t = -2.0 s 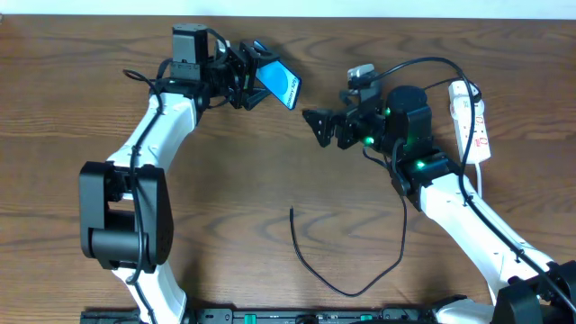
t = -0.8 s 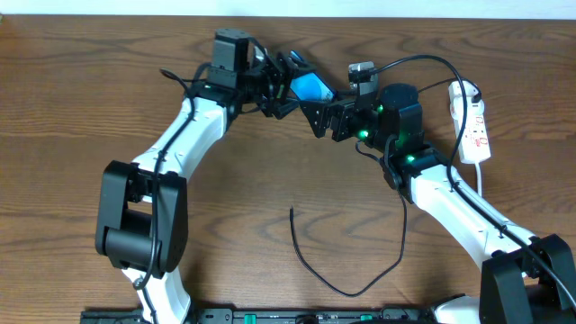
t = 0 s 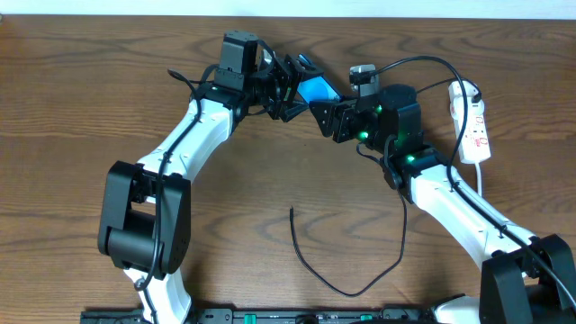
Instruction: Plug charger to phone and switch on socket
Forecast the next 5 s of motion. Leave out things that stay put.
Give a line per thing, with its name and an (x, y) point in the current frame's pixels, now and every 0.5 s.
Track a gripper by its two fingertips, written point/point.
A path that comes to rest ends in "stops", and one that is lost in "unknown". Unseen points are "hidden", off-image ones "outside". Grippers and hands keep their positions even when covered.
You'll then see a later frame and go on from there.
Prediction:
blue-screen Galaxy smartphone: (319, 88) (319, 88) (321, 90) (324, 92) (326, 93) (325, 93) (325, 93) (329, 91) (336, 89) (345, 84) (333, 72)
robot's left gripper: (309, 99)/(321, 72) (310, 99)/(321, 72) (312, 100)/(324, 74) (316, 103)/(328, 76) (317, 103)/(329, 76) (317, 103)/(329, 76) (317, 103)/(329, 76) (316, 105)/(331, 73) (308, 100)/(321, 66) (291, 91)/(300, 56) (286, 72)/(292, 38)
robot's right gripper: (309, 104)/(330, 99) (312, 104)/(329, 100) (314, 104)/(327, 101) (315, 104)/(327, 101) (318, 103)/(327, 101) (323, 101)/(326, 101) (326, 101)/(326, 101) (326, 102)/(326, 102) (337, 97)/(337, 97) (348, 88)/(348, 88) (338, 79)/(338, 79)

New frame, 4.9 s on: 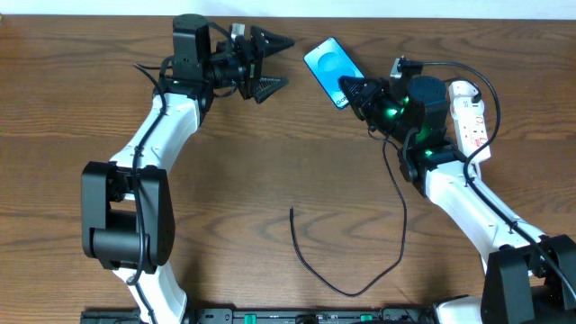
blue-screen Galaxy smartphone: (336, 73) (321, 67) (308, 64) (300, 68) (298, 69) (297, 69) (293, 68) (284, 65) (263, 63) (207, 70) (184, 80)
robot's left gripper: (285, 76)/(292, 42) (285, 60)/(289, 26) (285, 57)/(289, 23) (294, 59)/(299, 25) (295, 51)/(297, 34) (296, 44)/(296, 41) (296, 44)/(296, 42) (295, 43)/(295, 42) (257, 33)/(257, 32) (205, 41)/(205, 40) (189, 46)/(189, 45)
robot's right gripper: (339, 79)/(339, 79) (330, 73)/(330, 73) (310, 73)/(310, 73) (300, 78)/(300, 78) (298, 79)/(298, 79) (296, 79)/(296, 79) (297, 79)/(297, 79) (298, 64)/(295, 95) (299, 64)/(296, 102) (288, 74)/(301, 99) (282, 119)/(315, 130)

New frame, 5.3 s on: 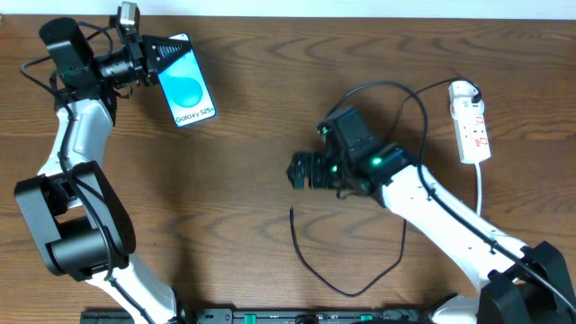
robot's right gripper: (289, 175)/(329, 178) (278, 188)/(320, 187) (280, 205)/(321, 206) (273, 201)/(315, 202) (277, 208)/(317, 211) (277, 216)/(315, 217) (280, 217)/(313, 219) (287, 217)/(305, 219) (292, 218)/(301, 219) (294, 221)/(302, 222) (295, 223)/(302, 223)

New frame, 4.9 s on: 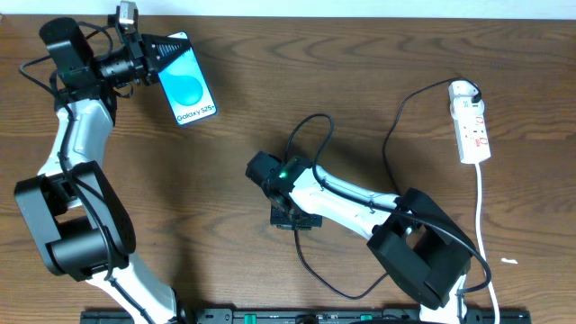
blue-screen Galaxy smartphone: (184, 78) (184, 78) (184, 78) (184, 78) (184, 77) (184, 76) (189, 76) (193, 76) (193, 62) (189, 52) (188, 52)
black charging cable: (404, 207) (404, 207) (404, 207) (404, 207) (403, 206) (401, 205) (388, 199) (375, 193) (367, 186) (363, 182) (363, 181)
robot's left gripper: (188, 44)/(188, 44) (188, 44)/(188, 44) (188, 44)/(188, 44) (188, 44)/(188, 44) (188, 43)/(188, 43) (187, 42)/(186, 41) (186, 41)/(186, 41) (198, 42)/(198, 41) (203, 19)/(203, 18) (187, 14)/(187, 13) (187, 14)/(187, 13)
robot's right gripper: (295, 223)/(302, 223) (296, 223)/(301, 223) (298, 223)/(298, 223) (297, 221)/(297, 221) (294, 208)/(294, 208) (270, 177)/(270, 177) (244, 159)/(244, 159) (238, 151)/(238, 151) (229, 132)/(229, 132) stops

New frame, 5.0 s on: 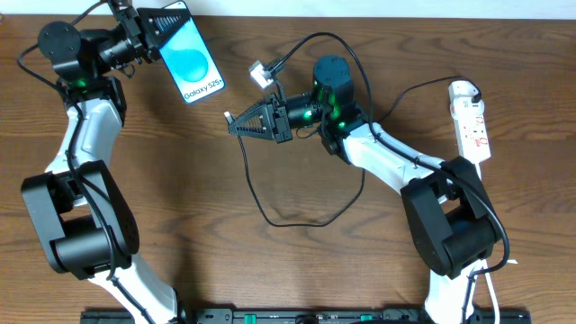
blue-screen Galaxy smartphone: (188, 52) (195, 54) (203, 57) (209, 59) (209, 59) (209, 59) (209, 59) (208, 58) stops
robot's left gripper: (187, 14)/(187, 13) (197, 16)/(197, 15) (212, 20)/(211, 19) (214, 22)/(213, 21) (214, 22)/(213, 21) (214, 22)/(213, 21) (213, 22)/(213, 21) (213, 22)/(213, 21) (211, 21)/(211, 20) stops
robot's right gripper: (229, 132)/(229, 132) (226, 133)/(226, 133) (225, 131)/(225, 131) (225, 130)/(225, 130) (225, 127)/(225, 127) (225, 125)/(225, 125) (225, 125)/(225, 125) (224, 124)/(224, 124) (223, 122)/(223, 122) (222, 119)/(222, 119) (221, 113)/(221, 113)

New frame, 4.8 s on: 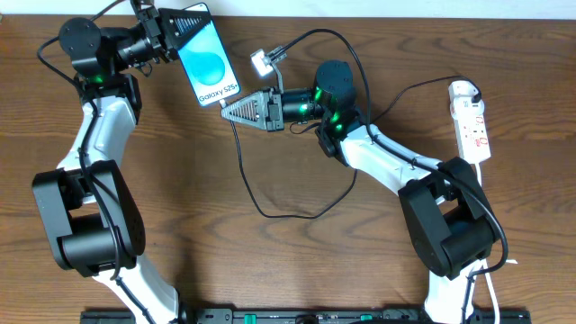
blue-screen Galaxy smartphone: (207, 55) (206, 54) (207, 54) (207, 55) (206, 57) (203, 61) (199, 66) (181, 67) (175, 68) (175, 69) (181, 82)
black charging cable: (356, 176) (356, 176) (356, 176) (356, 176) (355, 176) (354, 176) (352, 176) (344, 178) stops
robot's left gripper: (209, 18)/(209, 17) (209, 17)/(209, 16) (209, 17)/(209, 16) (210, 19)/(210, 18) (211, 19)/(211, 18) (224, 31)/(224, 31) (211, 30)/(211, 30) (181, 30)/(181, 30) (179, 31)/(179, 31) (179, 31)/(179, 31) (185, 49)/(185, 48)
robot's right gripper: (222, 115)/(222, 115) (221, 112)/(221, 112) (221, 111)/(221, 111) (220, 111)/(220, 111) (220, 111)/(220, 111) (221, 99)/(227, 97) (220, 103)/(227, 97) (223, 105)/(231, 100) (247, 112)/(269, 118) (277, 116)/(309, 121) (297, 104)/(337, 106)

